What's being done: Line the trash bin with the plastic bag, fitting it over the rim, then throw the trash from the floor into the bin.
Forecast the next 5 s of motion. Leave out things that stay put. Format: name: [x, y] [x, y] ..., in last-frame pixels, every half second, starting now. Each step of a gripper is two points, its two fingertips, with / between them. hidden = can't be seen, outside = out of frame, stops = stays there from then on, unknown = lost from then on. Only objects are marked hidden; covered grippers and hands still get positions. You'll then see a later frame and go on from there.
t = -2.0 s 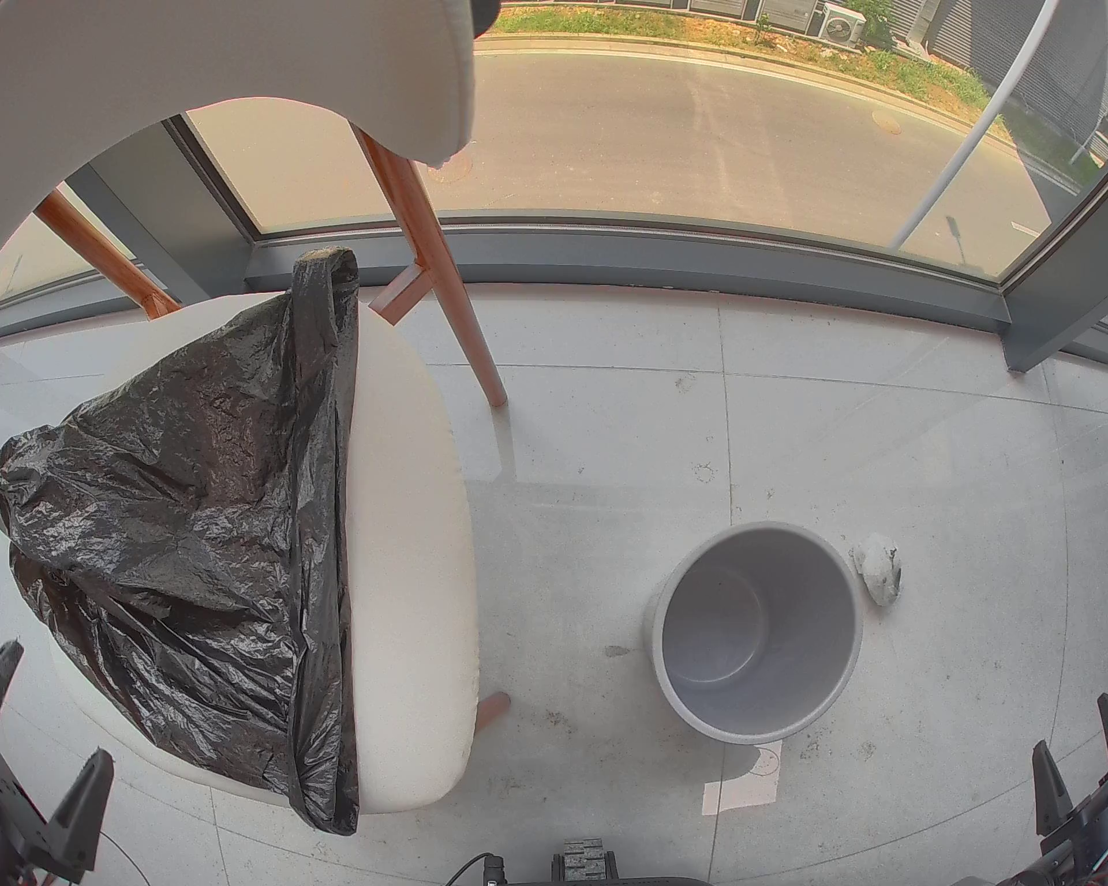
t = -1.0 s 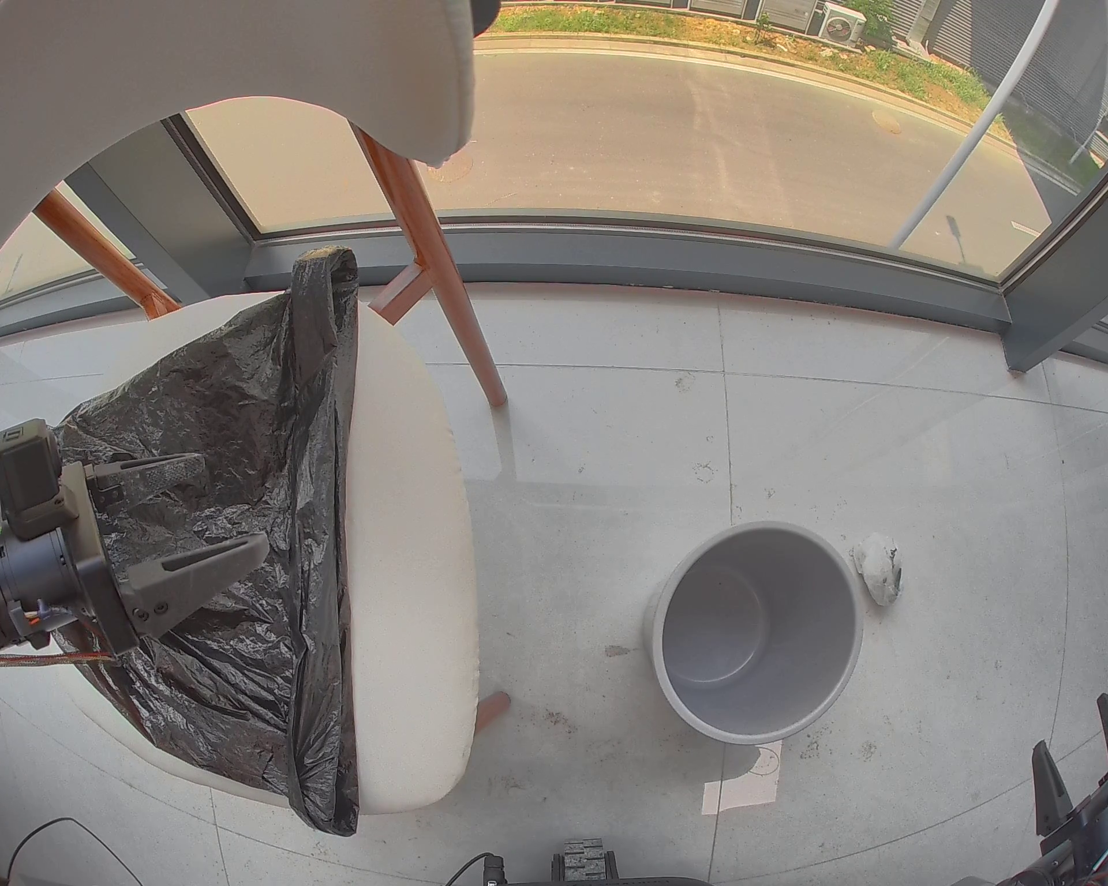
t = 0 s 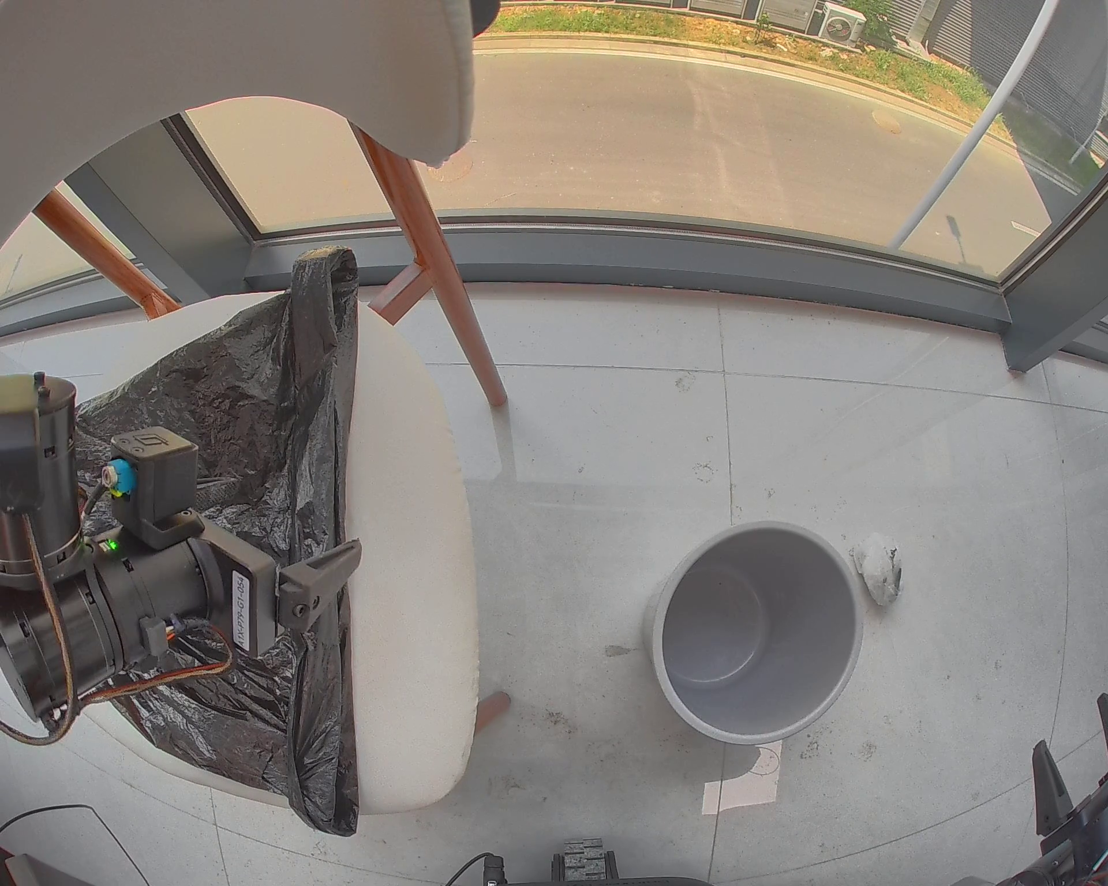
black plastic bag: [211, 540] [211, 540] [197, 532] [183, 524] [170, 516] [125, 597] [182, 580] [268, 584] [351, 539] [496, 618] [528, 652]
crumpled white trash: [878, 569] [878, 569] [878, 569] [878, 569] [878, 569] [878, 569] [878, 569] [853, 574] [803, 580] [744, 588] [723, 596]
robot's left gripper: [239, 491]/[355, 551] [248, 485]/[373, 540] [261, 494]/[386, 545] [315, 559]/[323, 563] [239, 540]/[247, 543] [174, 683]/[178, 688] [240, 683]/[242, 687] [290, 802]/[289, 810] [350, 784]/[342, 793] [554, 745]/[556, 748] [535, 705]/[537, 707]

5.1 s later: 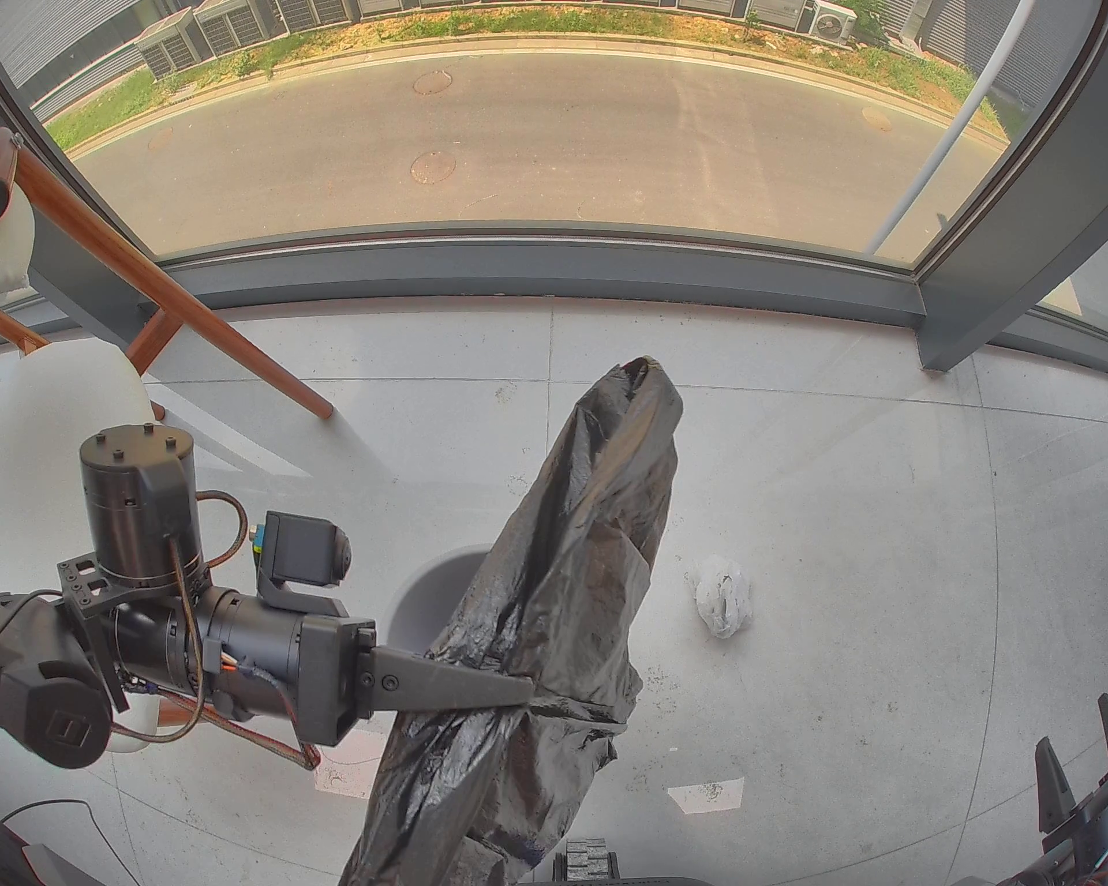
black plastic bag: [528, 654] [484, 641] [464, 630] [444, 618] [425, 606] [483, 637] [511, 641] [525, 649] [529, 647] [535, 646] [548, 649]
robot's left gripper: [526, 689]/[528, 691] [477, 627]/[478, 627] [411, 584]/[412, 584] [366, 564]/[366, 563] [411, 635]/[414, 639] [500, 674]/[505, 677] [542, 665]/[549, 669] [562, 679]/[569, 684] [568, 681]/[574, 685] [574, 672]/[580, 677] [556, 672]/[562, 676]
robot's right gripper: [1043, 740]/[1100, 701] [1043, 740]/[1100, 701] [1043, 740]/[1100, 701] [1043, 740]/[1100, 701] [1043, 740]/[1100, 701] [1072, 712]/outside [1027, 612]/[1045, 607] [727, 511]/[793, 586] [624, 519]/[707, 587] [628, 540]/[667, 569] [634, 573]/[638, 575]

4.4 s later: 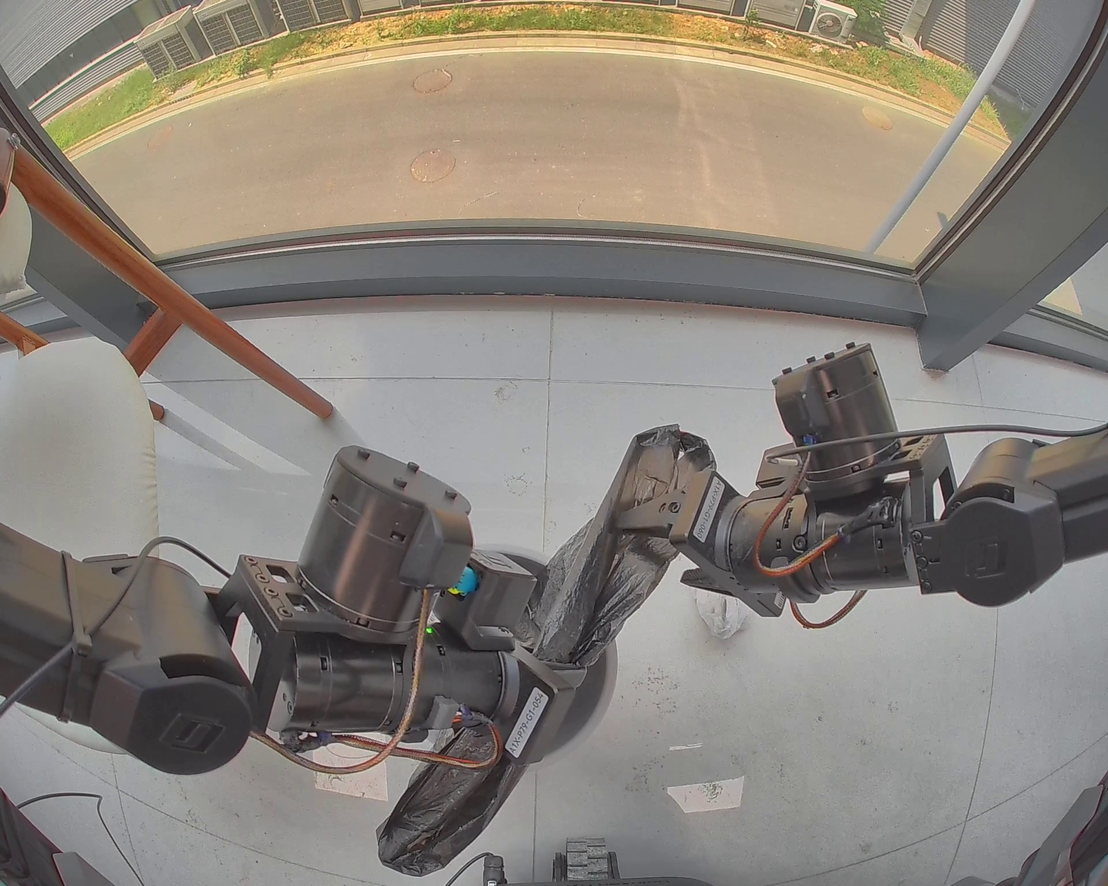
black plastic bag: [533, 645] [547, 649] [560, 652] [571, 655] [578, 658] [571, 654] [537, 671] [518, 650] [499, 628] [498, 639] [497, 649]
robot's left gripper: [574, 670]/[581, 675] [555, 676]/[561, 681] [591, 677]/[597, 680] [551, 667]/[642, 714] [579, 665]/[628, 684] [538, 660]/[542, 661] [425, 629]/[428, 630] [386, 618]/[390, 619] [373, 570]/[377, 571] [341, 619]/[351, 623] [316, 662]/[401, 699]
robot's right gripper: [620, 532]/[683, 578] [632, 569]/[636, 571] [651, 577]/[655, 578] [662, 607]/[666, 608] [663, 606]/[667, 607] [696, 594]/[700, 594] [684, 585]/[688, 585] [626, 560]/[630, 560] [605, 592]/[682, 587] [619, 643]/[695, 628] [651, 638]/[728, 622]

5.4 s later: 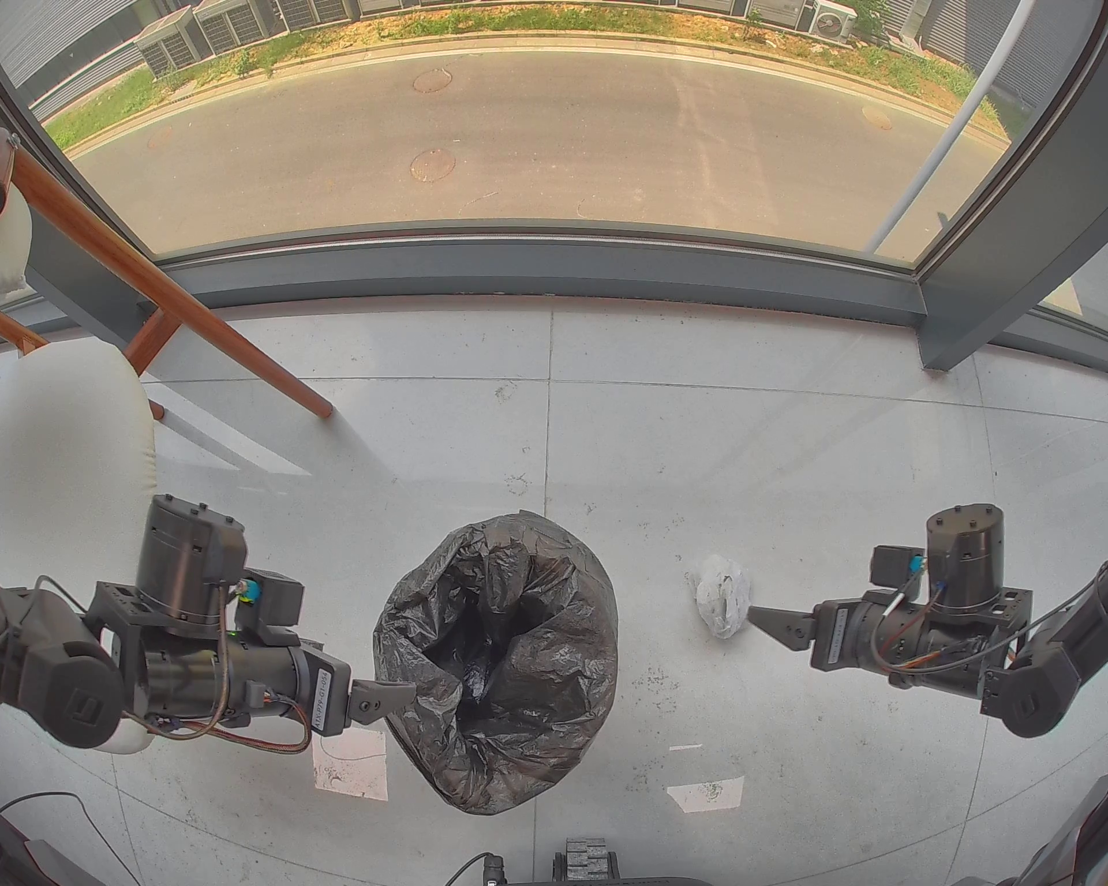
black plastic bag: [497, 658] [497, 623] [497, 545] [497, 490] [497, 481] [497, 481] [497, 481] [497, 481] [497, 481] [497, 481] [497, 528]
crumpled white trash: [722, 597] [722, 568] [719, 507] [716, 466] [715, 459] [715, 459] [714, 467] [712, 466] [712, 466] [712, 466] [716, 506]
robot's left gripper: [323, 653]/[411, 692] [317, 636]/[405, 665] [315, 628]/[403, 657] [306, 530]/[398, 557] [261, 511]/[352, 533] [245, 514]/[335, 534] [236, 515]/[325, 533] [235, 514]/[324, 530] [235, 505]/[323, 521] [233, 491]/[321, 506] [233, 479]/[321, 493]
robot's right gripper: [750, 617]/[821, 612] [806, 588]/[870, 600] [803, 521]/[866, 535] [779, 485]/[840, 491] [716, 478]/[777, 472] [688, 450]/[748, 439] [712, 541]/[719, 539] [733, 471]/[735, 471] [826, 468]/[830, 468] [775, 446]/[843, 448] [724, 532]/[795, 522]

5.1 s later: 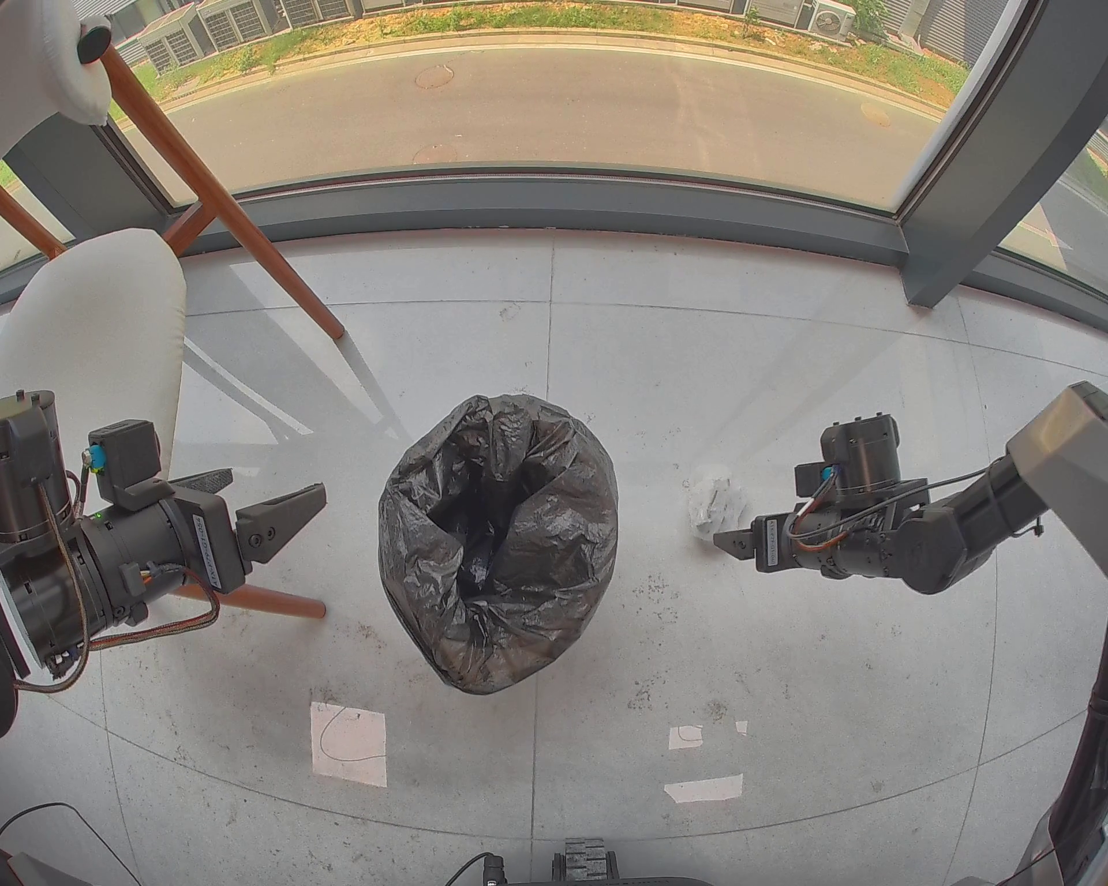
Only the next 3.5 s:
black plastic bag: [497, 540] [499, 569] stops
crumpled white trash: [717, 516] [718, 542] [720, 538] [769, 462] [717, 486] [563, 502] [526, 556] [526, 554]
robot's left gripper: [232, 481]/[321, 495] [231, 505]/[319, 524] [221, 523]/[308, 543] [215, 514]/[302, 534] [210, 504]/[296, 523] [189, 478]/[274, 491] [171, 465]/[253, 475] [67, 506]/[133, 495]
robot's right gripper: [718, 539]/[789, 530] [690, 534]/[758, 528] [700, 525]/[731, 524] [750, 458]/[757, 458] [708, 480]/[717, 479] [542, 501]/[554, 496] [542, 393]/[648, 393] [995, 286]/[1040, 327]

